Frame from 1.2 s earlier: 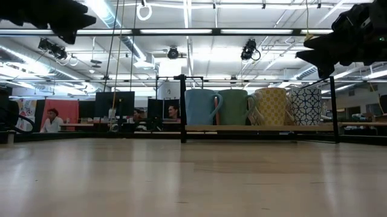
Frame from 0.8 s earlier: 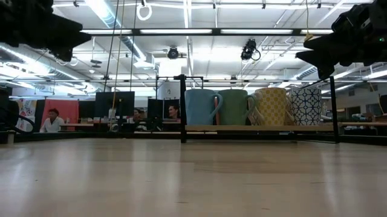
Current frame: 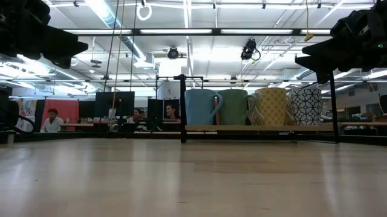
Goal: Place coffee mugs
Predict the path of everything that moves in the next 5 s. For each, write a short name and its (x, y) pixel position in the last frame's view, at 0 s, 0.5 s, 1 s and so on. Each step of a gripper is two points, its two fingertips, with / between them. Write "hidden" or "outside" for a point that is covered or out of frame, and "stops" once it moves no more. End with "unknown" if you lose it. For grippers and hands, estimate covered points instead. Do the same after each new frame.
robot's left gripper: (87, 47)/(77, 40) (92, 52)/(85, 46) (95, 54)/(86, 49) (96, 55)/(86, 50) (96, 57)/(87, 52) (97, 52)/(88, 47) (88, 25)/(74, 17) (86, 32)/(70, 24) (88, 41)/(73, 33) stops

